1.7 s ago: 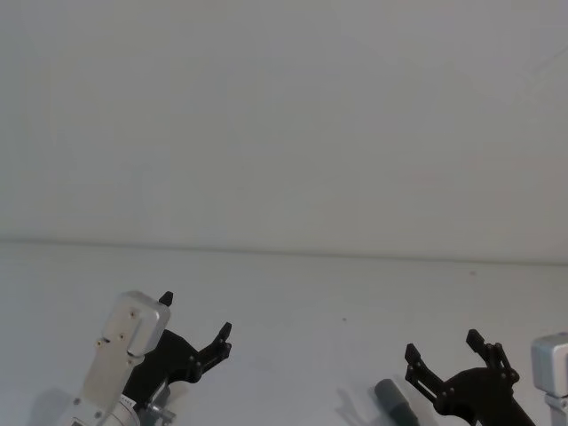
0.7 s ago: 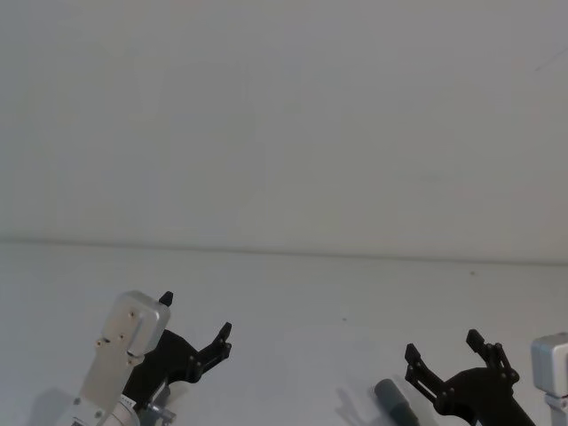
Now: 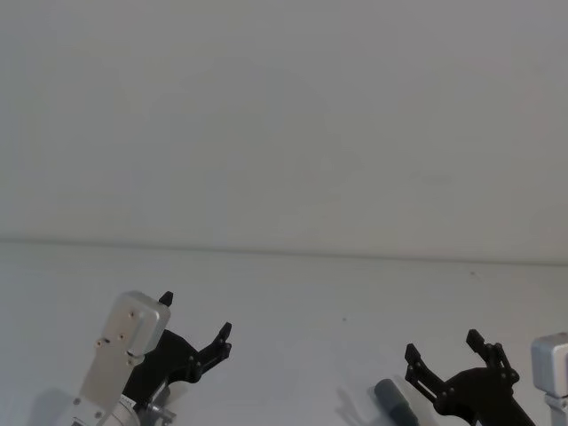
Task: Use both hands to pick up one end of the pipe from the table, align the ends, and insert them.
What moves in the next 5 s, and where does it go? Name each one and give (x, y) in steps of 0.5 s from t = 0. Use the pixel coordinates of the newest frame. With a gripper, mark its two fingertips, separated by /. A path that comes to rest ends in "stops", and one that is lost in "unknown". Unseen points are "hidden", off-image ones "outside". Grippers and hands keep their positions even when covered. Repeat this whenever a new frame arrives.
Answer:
robot's left gripper: (174, 295)/(229, 326) (174, 295)/(229, 326) (174, 295)/(229, 326) (174, 295)/(229, 326) (174, 295)/(229, 327) (153, 325)/(210, 353) (119, 377)/(180, 399) (95, 411)/outside (98, 393)/(157, 415) (112, 377)/(169, 402) (122, 386)/(179, 410)

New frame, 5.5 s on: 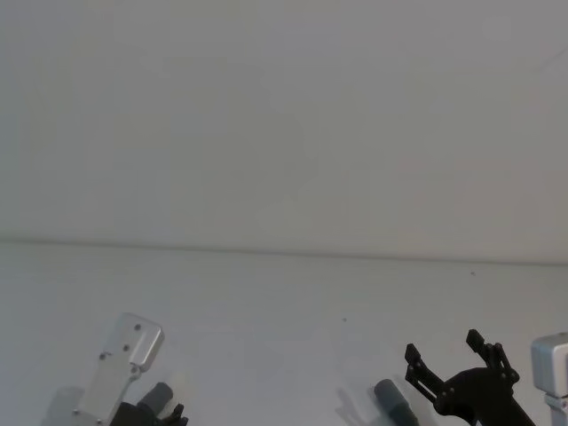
gray hose with white connector: (146, 412) (146, 412) (143, 410) (140, 407) stops
robot's left gripper: (123, 383)/(180, 408) (120, 393)/(178, 415) (112, 397)/(171, 416) (119, 400)/(157, 412) (127, 404)/(145, 409) stops
robot's right gripper: (407, 348)/(467, 332) (407, 348)/(467, 332) (407, 348)/(467, 332) (407, 348)/(467, 332) (407, 348)/(467, 332) (407, 348)/(467, 332) (405, 350)/(464, 333) (400, 377)/(458, 356) (401, 406)/(457, 381) (398, 423)/(454, 398) outside/(447, 413)

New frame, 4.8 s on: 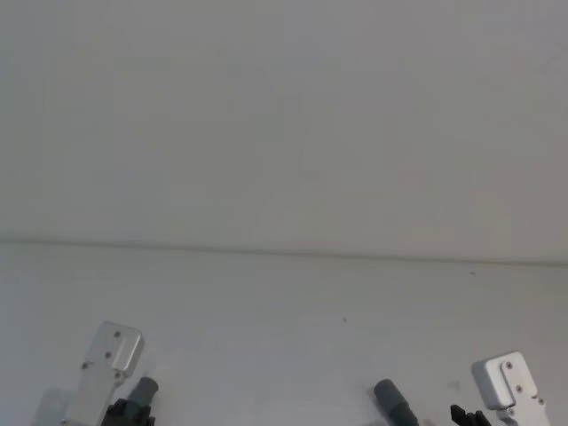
gray hose with white connector: (137, 405) (137, 405) (137, 405) (137, 405) (137, 405) (137, 405) (139, 401) (148, 370) (171, 327) (195, 305) (217, 308)
gray corrugated hose: (407, 422) (407, 422) (407, 422) (407, 422) (406, 422) (402, 422) (402, 422) (402, 422) (402, 422) (406, 418) (409, 395)
robot's left gripper: (126, 403)/(145, 409) (126, 403)/(145, 409) (126, 403)/(145, 409) (126, 403)/(145, 409) (126, 403)/(145, 409) (126, 403)/(145, 409) (128, 401)/(146, 407) (137, 370)/(154, 380) (160, 320)/(175, 333) (188, 299)/(201, 315) (210, 300)/(221, 318)
robot's right gripper: outside/(449, 409) outside/(445, 416) outside/(443, 415) outside/(440, 422) outside outside outside outside outside outside (410, 412)/(425, 404)

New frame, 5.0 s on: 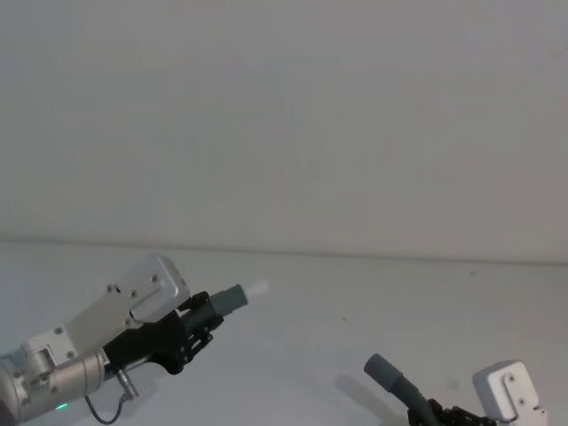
gray hose with white connector: (217, 308) (235, 318) (238, 324) (237, 327) (240, 334) (243, 342) (247, 339) (251, 337) (255, 333) stops
gray corrugated hose: (409, 395) (406, 376) (400, 379) (399, 389) (395, 378) (394, 371) (396, 362) (395, 355) (391, 352) (391, 349) (398, 353)
robot's left gripper: (210, 300)/(221, 318) (229, 311)/(236, 331) (230, 316)/(236, 337) (231, 317)/(234, 339) (234, 325)/(234, 348) (236, 331)/(236, 355) (238, 330)/(237, 354) (248, 325)/(247, 349) (251, 320)/(250, 344) (247, 319)/(246, 343) (247, 318)/(245, 342)
robot's right gripper: (410, 412)/(425, 404) (408, 395)/(421, 386) (402, 402)/(414, 388) (402, 409)/(413, 392) (399, 398)/(409, 382) (395, 389)/(406, 373) (397, 383)/(408, 367) (397, 368)/(409, 351) (392, 367)/(404, 351) (395, 367)/(407, 350) (401, 372)/(412, 354)

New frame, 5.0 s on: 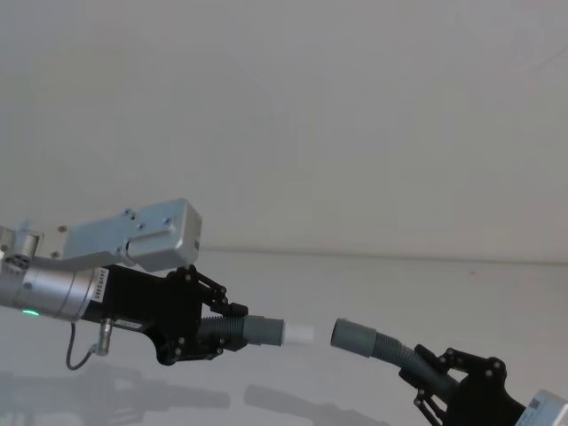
gray hose with white connector: (252, 329) (254, 325) (256, 326) (257, 328) (259, 328) (262, 326) (265, 325) (269, 327) (271, 330) stops
gray corrugated hose: (398, 353) (393, 363) (389, 359) (385, 354) (382, 352) (381, 353) (379, 355) (378, 355) (374, 355) stops
robot's left gripper: (247, 318)/(245, 342) (248, 313)/(246, 337) (252, 316)/(250, 339) (252, 318)/(250, 341) (250, 316)/(248, 339) (250, 313)/(248, 336) (257, 313)/(254, 335) (264, 315)/(261, 338) (266, 319)/(262, 342) stops
robot's right gripper: (401, 372)/(412, 354) (397, 382)/(408, 364) (391, 381)/(402, 363) (388, 371)/(399, 354) (384, 370)/(395, 353) (384, 371)/(395, 353) (383, 373)/(394, 355) (382, 374)/(393, 356) (378, 375)/(389, 357) (375, 376)/(386, 357) (374, 376)/(384, 357)

